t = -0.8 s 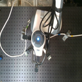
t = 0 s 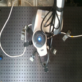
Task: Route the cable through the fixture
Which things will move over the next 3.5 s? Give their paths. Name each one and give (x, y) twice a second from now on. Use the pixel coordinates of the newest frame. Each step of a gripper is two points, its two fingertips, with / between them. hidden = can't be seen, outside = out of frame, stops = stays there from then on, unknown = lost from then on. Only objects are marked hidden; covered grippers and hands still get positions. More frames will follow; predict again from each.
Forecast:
robot's right gripper: (41, 41)/(41, 40) (41, 41)/(40, 40) (40, 41)/(40, 40) (40, 40)/(40, 39) (41, 39)/(41, 38) (41, 38)/(41, 37) (40, 37)/(40, 37) (40, 36)/(40, 35)

